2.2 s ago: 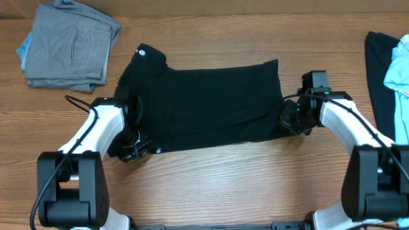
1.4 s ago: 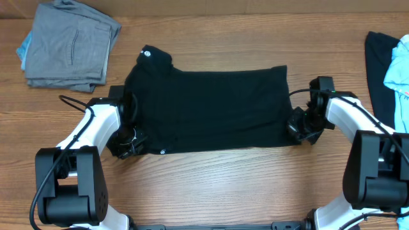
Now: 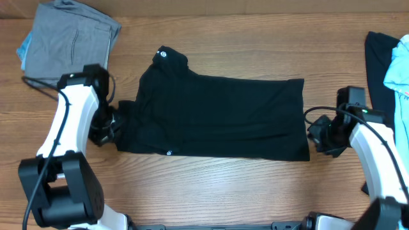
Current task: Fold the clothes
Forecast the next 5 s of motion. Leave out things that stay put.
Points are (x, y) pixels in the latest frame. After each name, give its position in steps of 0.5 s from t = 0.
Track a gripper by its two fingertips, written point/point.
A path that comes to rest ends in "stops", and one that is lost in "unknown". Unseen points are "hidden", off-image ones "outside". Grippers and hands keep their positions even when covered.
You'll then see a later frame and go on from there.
robot's left gripper: (112, 140)/(112, 140) (141, 146)/(168, 129) (149, 153)/(170, 138) (160, 145)/(160, 145) (144, 151)/(169, 135) (146, 141)/(167, 127) (155, 132)/(161, 128) (155, 117)/(169, 107) (150, 93)/(175, 79) (149, 125)/(179, 114) (159, 146)/(187, 135)
robot's right gripper: (308, 135)/(318, 144) (294, 122)/(317, 142) stops

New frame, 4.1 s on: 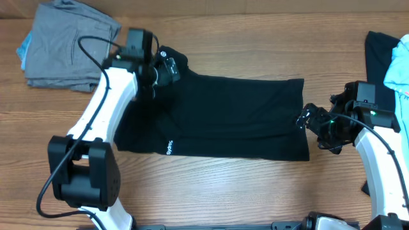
robot's left gripper: (149, 88)/(176, 75) (153, 134)/(182, 123) (160, 143)/(188, 132) (170, 128)/(186, 120) (169, 107)/(194, 96) (167, 121)/(185, 114) (195, 135)/(195, 135) (201, 133)/(201, 133) (192, 139)/(193, 139) (179, 140)/(184, 139) (169, 134)/(196, 131)
robot's right gripper: (293, 121)/(318, 139) (293, 120)/(318, 138) (293, 121)/(317, 139) (293, 122)/(317, 139) (293, 122)/(317, 140) (293, 120)/(317, 137) (290, 119)/(313, 136) (290, 119)/(313, 137) (290, 120)/(313, 138) (282, 135)/(285, 137) (249, 142)/(250, 142)

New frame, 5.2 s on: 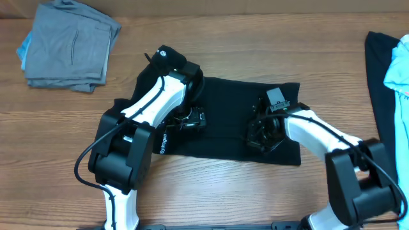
robot's left gripper: (169, 132)/(197, 128) (165, 124)/(193, 120) (162, 106)/(189, 100) (146, 98)/(177, 91) (196, 129)/(198, 129) (195, 133)/(195, 133) (192, 123)/(194, 122) (166, 106)/(190, 106) (140, 120)/(171, 118) (128, 140)/(151, 134) (130, 143)/(151, 136)
robot's right gripper: (245, 143)/(247, 144) (244, 137)/(247, 138) (254, 122)/(260, 124) (268, 105)/(276, 109) (269, 113)/(280, 118) (269, 113)/(280, 118) (269, 113)/(280, 118) (272, 115)/(283, 120) (277, 122)/(284, 125) (279, 128)/(284, 130) (279, 141)/(279, 141)

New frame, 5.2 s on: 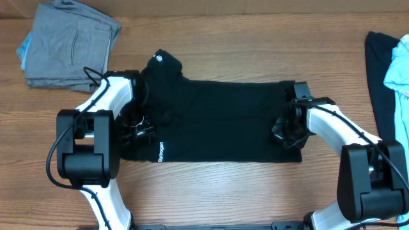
black T-shirt: (203, 119) (201, 123) (199, 127) stops
robot's left gripper: (133, 148)/(148, 143) (130, 159)/(142, 155) (119, 157)/(143, 148) (121, 118)/(149, 105) (125, 63)/(154, 55) (134, 66)/(160, 61) (130, 66)/(155, 63) (136, 68)/(151, 68) (144, 69)/(144, 69) stops
robot's right gripper: (280, 142)/(280, 142) (285, 153)/(285, 153) (307, 145)/(310, 148) (291, 91)/(316, 106) (281, 92)/(306, 105) (280, 100)/(304, 112) (279, 101)/(304, 113) (280, 100)/(304, 112) (279, 93)/(301, 104) (270, 91)/(294, 97) (272, 91)/(295, 96)

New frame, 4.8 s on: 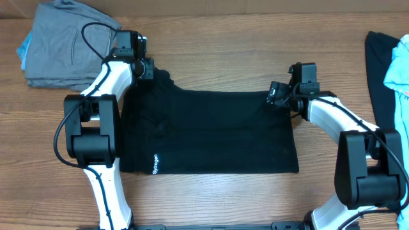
black T-shirt: (197, 130) (197, 130) (197, 130) (198, 130) (200, 133) (200, 139) (198, 143) stops
robot's left gripper: (144, 70)/(144, 70) (144, 70)/(144, 70) (144, 70)/(144, 70) (140, 63)/(140, 63) (139, 88)/(139, 88) (128, 104)/(128, 104) (115, 115)/(116, 115) (116, 138)/(118, 138) (106, 143)/(131, 137) (132, 121)/(154, 118) (146, 118)/(170, 117)
robot's right gripper: (271, 93)/(295, 98) (275, 91)/(292, 95) (283, 92)/(283, 92) (291, 92)/(291, 92) (294, 101)/(294, 101) (297, 108)/(297, 108) (300, 122)/(301, 123) (301, 135)/(303, 136) (294, 133)/(315, 146) (278, 114)/(298, 127) (273, 118)/(293, 129)

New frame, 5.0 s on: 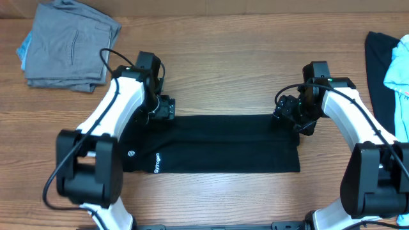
robot's left gripper: (146, 118)/(170, 117) (158, 126)/(158, 126) (148, 137)/(156, 137) (139, 142)/(161, 141) (139, 141)/(162, 140) (141, 140)/(162, 140) (143, 145)/(156, 145) (146, 141)/(160, 141) (172, 140)/(175, 140) (164, 162)/(164, 162) (152, 162)/(152, 162)
robot's right gripper: (273, 118)/(293, 129) (273, 117)/(293, 128) (274, 120)/(294, 132) (273, 121)/(294, 133) (275, 129)/(289, 137) (284, 133)/(284, 133) (293, 152)/(293, 152) (286, 149)/(316, 162) (283, 141)/(285, 142) (278, 148)/(279, 148) (303, 153)/(305, 154)

